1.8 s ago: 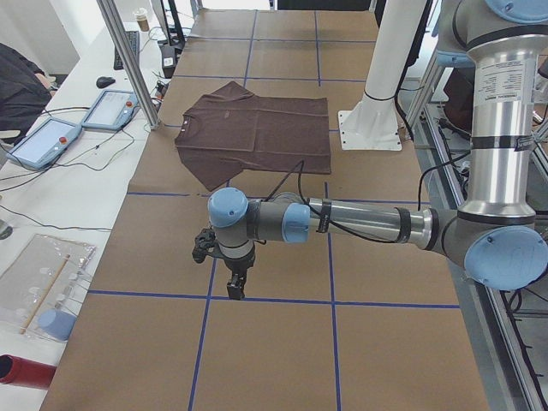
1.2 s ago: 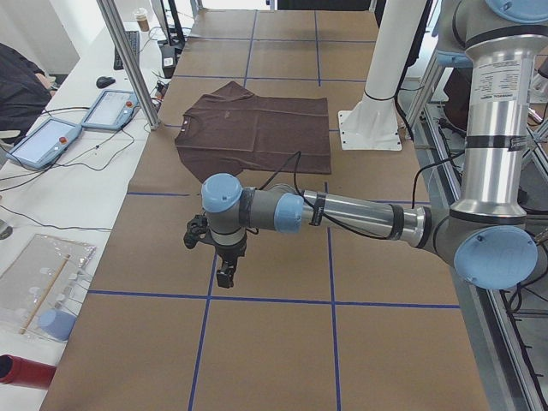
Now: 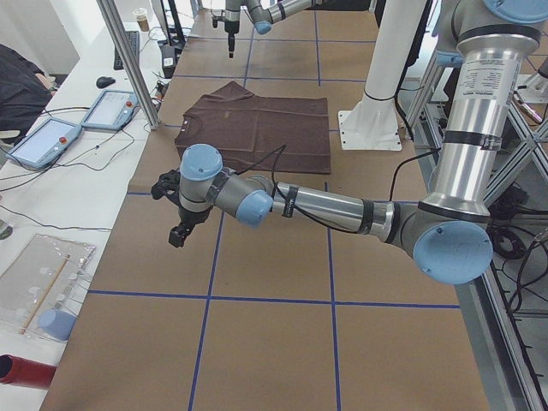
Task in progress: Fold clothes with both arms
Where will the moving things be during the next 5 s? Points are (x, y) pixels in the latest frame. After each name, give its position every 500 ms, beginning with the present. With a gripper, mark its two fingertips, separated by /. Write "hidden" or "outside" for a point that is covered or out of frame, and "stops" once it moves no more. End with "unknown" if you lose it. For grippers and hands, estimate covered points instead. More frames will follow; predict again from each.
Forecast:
robot's left gripper: (180, 244)/(200, 222) (177, 242)/(197, 220) (177, 240)/(197, 219) (176, 239)/(196, 218) (176, 239)/(196, 218) (173, 241)/(193, 219) (172, 241)/(192, 220) (171, 240)/(190, 218) (174, 214)/(190, 193) (192, 185)/(199, 166) (201, 186)/(204, 168)
robot's right gripper: (231, 59)/(231, 52) (229, 82)/(229, 74) (233, 87)/(233, 79) (234, 88)/(235, 81) (233, 87)/(234, 83) (229, 86)/(229, 85) (224, 96)/(224, 96) (225, 106)/(225, 106) (227, 106)/(228, 100) (238, 80)/(239, 71) (240, 67)/(240, 57)

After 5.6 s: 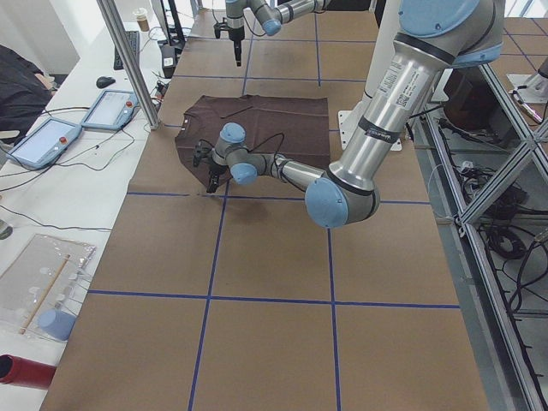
robot's left gripper: (209, 192)/(211, 175) (209, 194)/(212, 179) (210, 194)/(211, 182) (209, 189)/(210, 185) (208, 178)/(209, 177) (207, 147)/(207, 146) (215, 139)/(215, 138) (219, 133)/(218, 121) (237, 140)/(238, 123) (245, 144)/(246, 126) (245, 144)/(247, 127)
robot's right gripper: (240, 67)/(239, 57) (239, 67)/(239, 58) (239, 67)/(239, 58) (239, 67)/(239, 58) (240, 67)/(239, 58) (240, 67)/(240, 58) (240, 68)/(240, 58) (241, 70)/(241, 61) (256, 78)/(257, 70) (295, 93)/(298, 85) (320, 101)/(322, 92)

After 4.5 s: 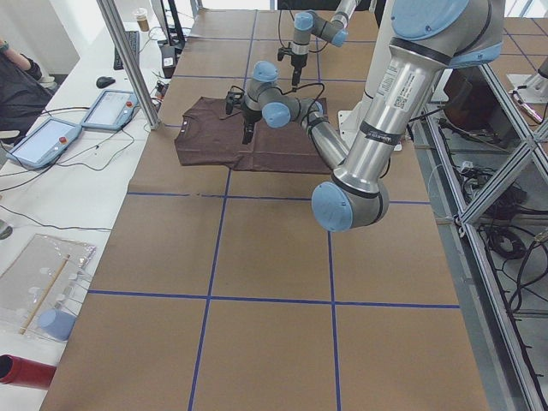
robot's left gripper: (244, 144)/(246, 126) (245, 144)/(247, 127) (245, 144)/(247, 127) (245, 144)/(247, 127) (245, 144)/(247, 127) (245, 145)/(247, 128) (246, 146)/(247, 129) (290, 158)/(284, 141) (326, 165)/(317, 150) (331, 174)/(322, 160) (330, 178)/(322, 166)
robot's right gripper: (295, 92)/(297, 84) (320, 101)/(321, 92) (323, 103)/(325, 94) (323, 103)/(325, 95) (320, 103)/(322, 95) (322, 102)/(322, 99) (322, 100)/(322, 100) (319, 95)/(319, 95) stops

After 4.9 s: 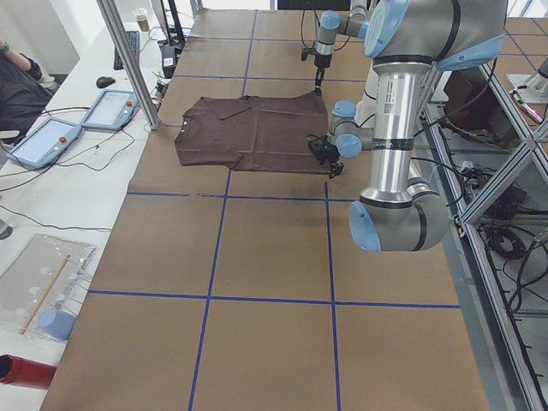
dark brown T-shirt: (254, 134) (255, 134) (255, 134) (259, 134) (263, 132) (269, 130) (261, 129) (251, 129) (243, 129) (240, 128) (239, 128)
robot's left gripper: (331, 178)/(322, 165) (329, 178)/(323, 169) (327, 173)/(326, 172) (329, 163)/(329, 162) (337, 147)/(337, 146) (337, 133)/(337, 133) (303, 128)/(303, 128) (268, 138)/(268, 138) (235, 145)/(235, 145) (222, 155)/(222, 154) (217, 152)/(217, 152)
robot's right gripper: (317, 93)/(317, 93) (315, 92)/(315, 91) (314, 91)/(314, 90) (315, 86)/(315, 86) (331, 75)/(331, 74) (326, 69)/(326, 69) (292, 72)/(292, 72) (256, 71)/(256, 71) (236, 75)/(237, 75) (224, 77)/(224, 77) (217, 80)/(217, 80)

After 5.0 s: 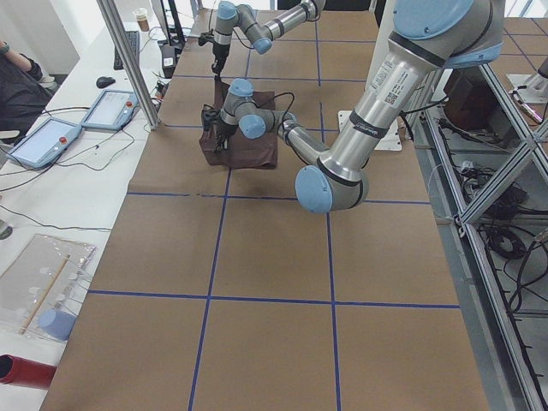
dark brown T-shirt: (239, 128) (240, 130) (240, 130) (240, 131) (240, 131) (240, 131) (240, 131) (257, 123) (267, 117) (277, 111) (284, 106)
robot's left gripper: (217, 152)/(217, 152) (215, 153)/(215, 153) (211, 153)/(209, 142) (212, 146)/(211, 130) (214, 141)/(212, 125) (215, 140)/(213, 124) (215, 140)/(213, 124) (216, 137)/(214, 121) (225, 133)/(222, 116) (250, 135)/(246, 119) (293, 142)/(284, 129)
robot's right gripper: (217, 80)/(217, 80) (216, 83)/(216, 82) (216, 85)/(220, 80) (248, 88)/(253, 82) (269, 96)/(272, 89) (270, 97)/(272, 92) (272, 95)/(272, 95) (292, 90)/(292, 90) (331, 81)/(331, 80) (327, 82)/(326, 78) (297, 72)/(298, 68)

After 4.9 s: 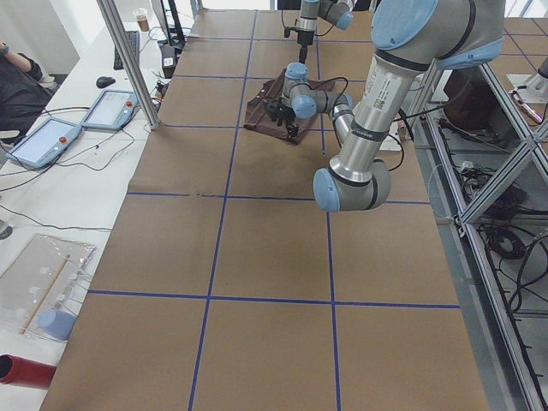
dark brown T-shirt: (284, 106) (284, 106) (284, 106) (284, 108) (283, 110) (279, 115) (269, 123) (263, 124) (256, 125) (251, 126) (251, 126)
robot's left gripper: (288, 140)/(280, 127) (296, 145)/(288, 136) (297, 145)/(291, 138) (295, 143)/(294, 141) (292, 141)/(292, 141) (267, 145)/(267, 145) (232, 150)/(232, 150) (206, 144)/(206, 144) (200, 134)/(200, 134) (196, 134)/(195, 121) (205, 131)/(204, 115)
robot's right gripper: (301, 73)/(301, 69) (293, 70)/(294, 67) (292, 70)/(293, 66) (291, 69)/(292, 66) (290, 69)/(292, 65) (290, 69)/(291, 65) (288, 69)/(290, 65) (287, 70)/(289, 66) (287, 70)/(289, 66) (286, 72)/(288, 68) (282, 81)/(284, 74)

